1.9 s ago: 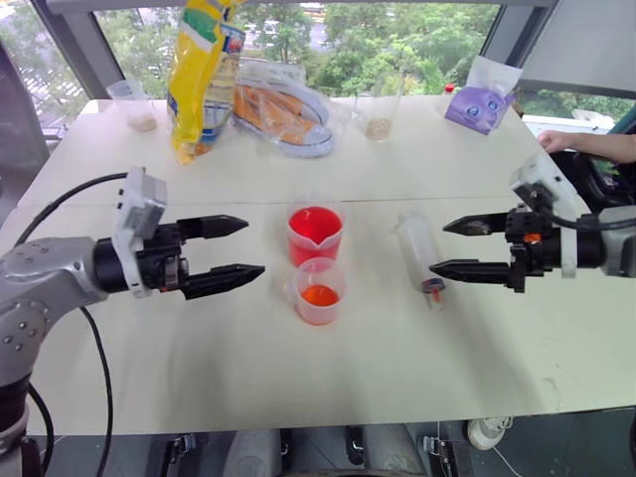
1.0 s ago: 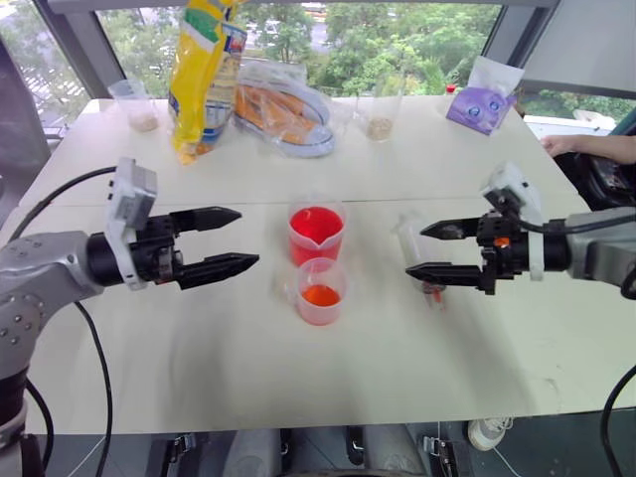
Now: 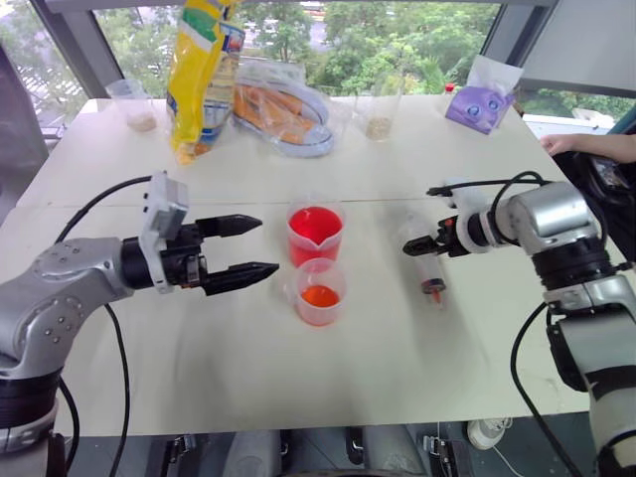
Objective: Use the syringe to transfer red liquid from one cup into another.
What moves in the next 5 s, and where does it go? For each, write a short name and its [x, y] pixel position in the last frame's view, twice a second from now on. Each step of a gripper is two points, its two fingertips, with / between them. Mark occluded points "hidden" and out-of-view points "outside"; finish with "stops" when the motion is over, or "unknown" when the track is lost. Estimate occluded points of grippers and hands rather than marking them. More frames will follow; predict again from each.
clear plastic syringe: [419, 251] [434, 251] [399, 156] [335, 133] [313, 152] [309, 166] [304, 180] [306, 180] [310, 175] [314, 171] [309, 163]
left gripper: [262, 223]/[279, 266] [258, 223]/[278, 265] [248, 186]/[268, 229] [248, 167]/[267, 210] [259, 155]/[274, 191] [279, 143]/[290, 165] [299, 130]/[307, 138] [306, 123]/[313, 129] [310, 116]/[317, 122] [314, 110]/[321, 116] [294, 96]/[313, 122]
right gripper: [421, 238]/[402, 249] [422, 238]/[409, 248] [394, 131]/[372, 151] [337, 106]/[311, 120] [317, 130]/[291, 145] [313, 145]/[286, 161] [308, 161]/[282, 178] [310, 163]/[284, 180] [314, 161]/[289, 178] [317, 160]/[292, 177] [312, 153]/[286, 170]

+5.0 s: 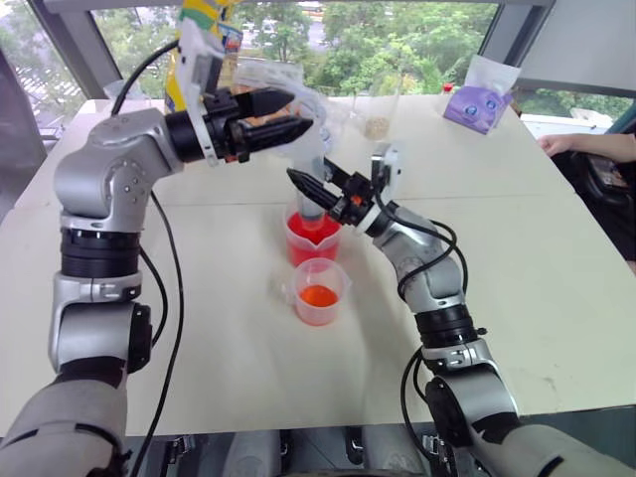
clear plastic syringe: [309, 163] [317, 151] [314, 198] [310, 217] [308, 219] [308, 223] [309, 225] [319, 202] [328, 179] [352, 149] [394, 216]
left gripper: [294, 96]/[313, 122] [252, 118]/[274, 152] [253, 126]/[267, 166] [284, 147]/[283, 195] [302, 152]/[304, 185] [301, 167]/[307, 175] [302, 174]/[308, 181] [284, 174]/[292, 191] [266, 174]/[276, 201] [257, 183]/[269, 222] [262, 198]/[277, 239]
right gripper: [312, 153]/[286, 170] [322, 137]/[295, 153] [320, 183]/[290, 209] [314, 201]/[288, 228] [312, 202]/[286, 229] [312, 207]/[286, 235] [310, 201]/[284, 229] [321, 178]/[293, 202] [331, 155]/[303, 175] [356, 125]/[329, 139] [391, 195]/[371, 206]

